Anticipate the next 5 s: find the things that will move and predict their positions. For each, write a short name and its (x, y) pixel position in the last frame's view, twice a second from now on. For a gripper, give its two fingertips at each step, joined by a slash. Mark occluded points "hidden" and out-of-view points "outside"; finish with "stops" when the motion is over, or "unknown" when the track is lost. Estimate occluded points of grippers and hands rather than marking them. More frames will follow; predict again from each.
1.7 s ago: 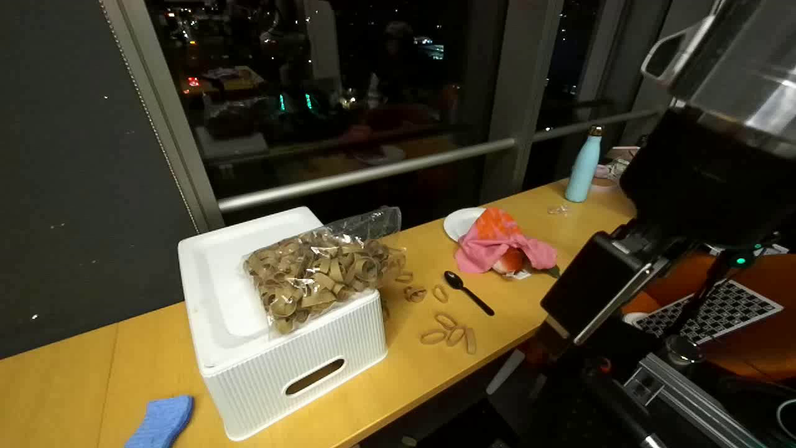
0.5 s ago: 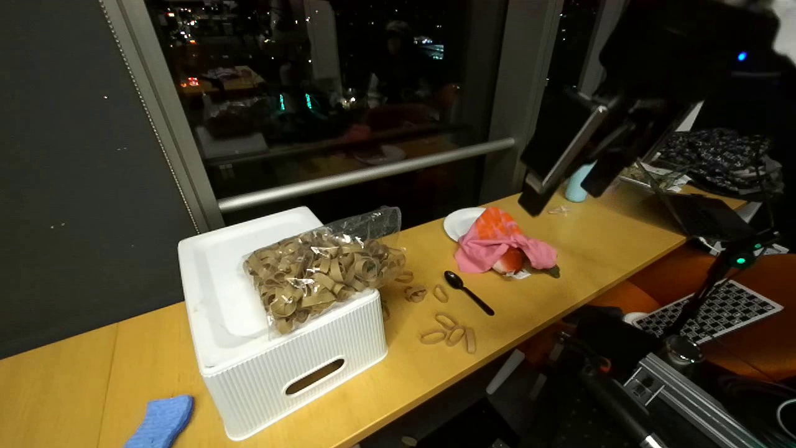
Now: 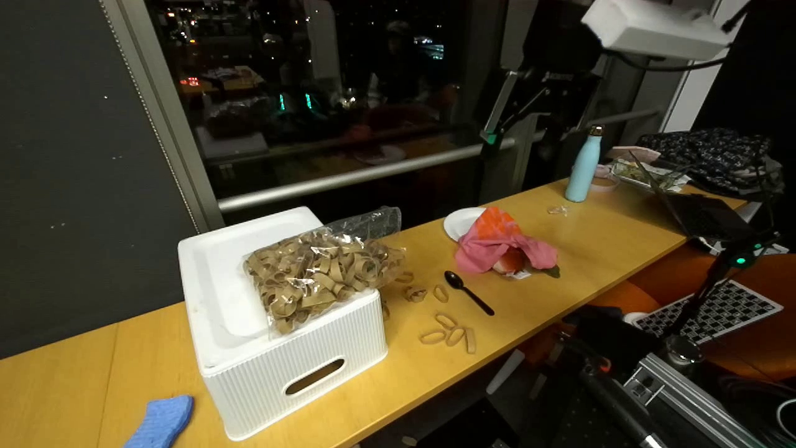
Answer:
gripper: (542, 155)/(490, 160) (528, 184)/(484, 190) (523, 203)/(483, 211) (492, 221)/(455, 225) (475, 222)/(440, 229) (453, 228)/(419, 238) (444, 231)/(410, 252) (431, 199)/(403, 232) (411, 181)/(404, 216) (369, 191)/(373, 225) (328, 228)/(336, 267)

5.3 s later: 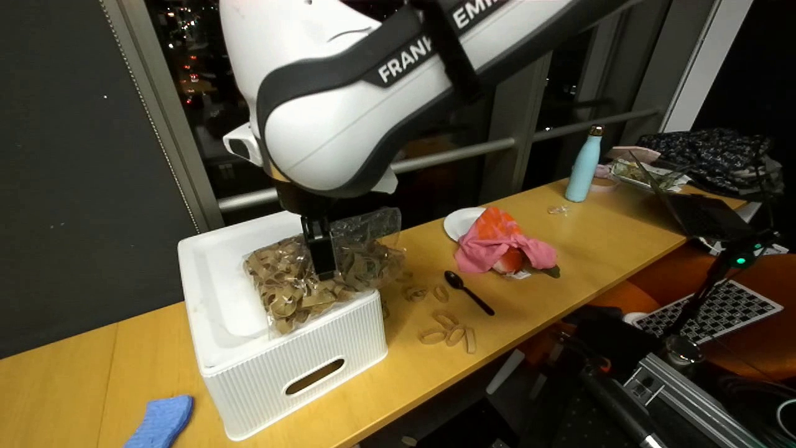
clear plastic bag of rubber bands: (323, 269) (321, 268) (316, 268) (296, 273) (265, 284) stops
gripper: (318, 234)/(327, 274) (313, 249)/(319, 276) (312, 260)/(313, 265) (282, 266)/(282, 271) (246, 277)/(246, 282) (245, 261)/(242, 285) (276, 202)/(258, 248) (374, 123)/(348, 161) (489, 148)/(462, 182) (503, 229)/(474, 259) (498, 248)/(470, 276)

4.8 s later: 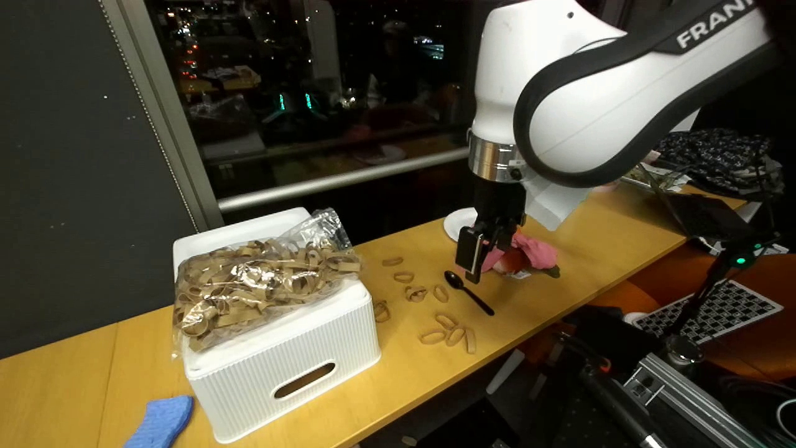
tan rubber band: (433, 336) (433, 336) (433, 336) (433, 336) (433, 336) (433, 336) (435, 334) (435, 329) (429, 315) stops
gripper: (502, 249)/(474, 278) (497, 252)/(469, 280) (486, 283)/(456, 306) (481, 307)/(452, 331) (481, 319)/(453, 342) (474, 322)/(446, 345) (464, 327)/(447, 339) (455, 330)/(452, 332) (444, 316)/(440, 318) (438, 301)/(434, 304) (458, 292)/(437, 303)

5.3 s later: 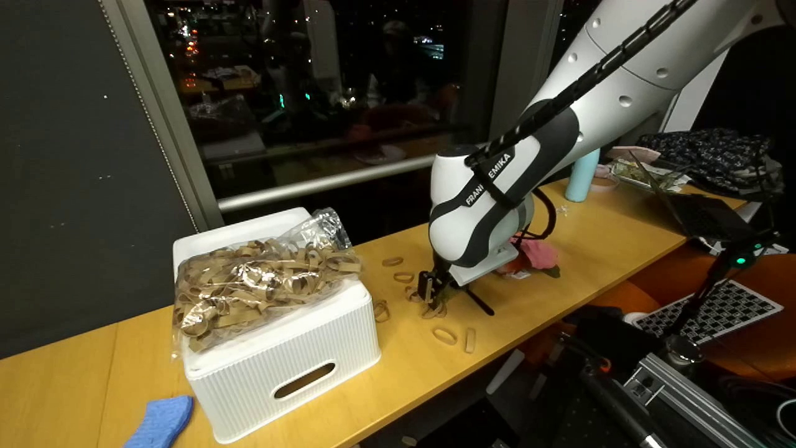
tan rubber band: (432, 312) (430, 308) (428, 304) (427, 298) (436, 273) (439, 248) (418, 234) (391, 234) (364, 240) (341, 244) (337, 246)
tan rubber band: (439, 310) (438, 308) (437, 306) (437, 302) (443, 276) (446, 252) (426, 241) (400, 243) (371, 247) (347, 250) (343, 252)
tan rubber band: (439, 294) (437, 295) (436, 295) (434, 295) (441, 270) (443, 246) (422, 234) (396, 234) (368, 239) (345, 243) (341, 245)
gripper: (463, 291)/(434, 307) (457, 300)/(435, 313) (444, 303)/(438, 306) (440, 301)/(439, 302) (434, 284)/(433, 285) (452, 252)/(451, 252) (423, 248)/(422, 248) (399, 238)/(397, 239) (364, 242)/(362, 242) (344, 242)/(342, 243) (327, 239)/(325, 239)

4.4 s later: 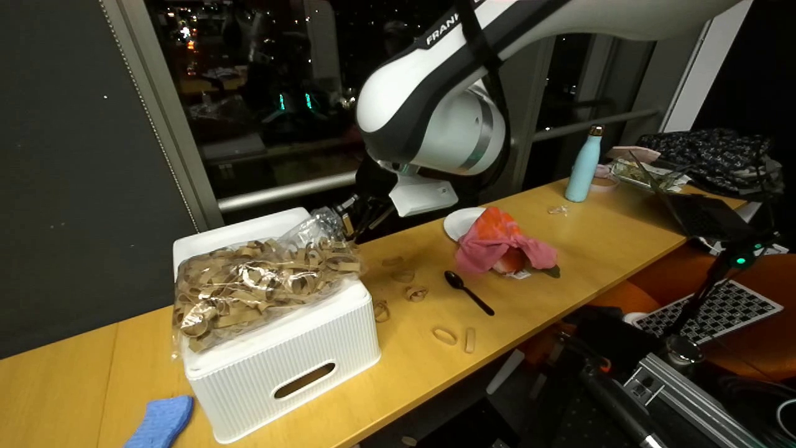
tan rubber band: (342, 244) (338, 246) (334, 248) (326, 251) (322, 256) stops
tan rubber band: (348, 250) (344, 252) (340, 253) (333, 256) (329, 260) stops
tan rubber band: (346, 243) (342, 244) (337, 246) (330, 249) stops
gripper: (348, 242)/(346, 243) (329, 239)/(327, 239) (334, 245)/(332, 245) (324, 257)/(323, 257) (328, 261)/(314, 262) (341, 249)/(317, 251) (361, 233)/(340, 233) (418, 242)/(397, 243) (454, 262)/(435, 267) (449, 275)/(419, 287) (437, 278)/(408, 292)

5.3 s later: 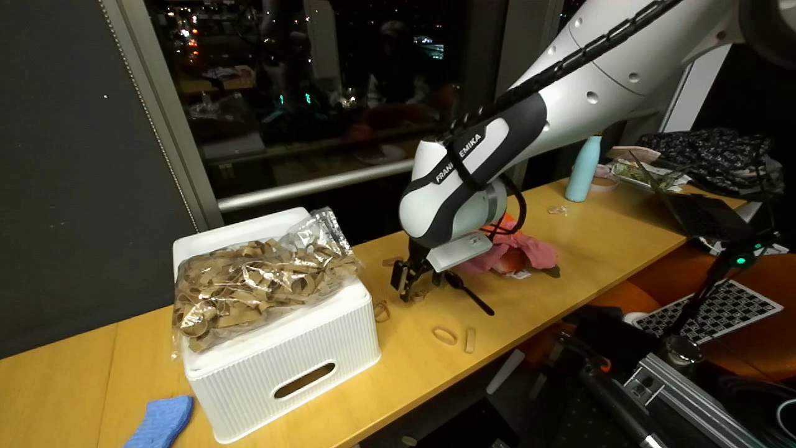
tangled tan rubber bands: (415, 294) (415, 294) (418, 294) (417, 282) (394, 240) (368, 225) (354, 230) (337, 237) (318, 244) (316, 249) (320, 250)
gripper: (435, 285)/(406, 299) (433, 289)/(406, 303) (424, 294)/(413, 299) (419, 287)/(417, 288) (409, 238)/(408, 238) (362, 226)/(361, 226) (361, 236)/(360, 236) (341, 236)/(339, 236) (318, 240)/(311, 241) (340, 237)/(313, 239) (379, 236)/(355, 239)

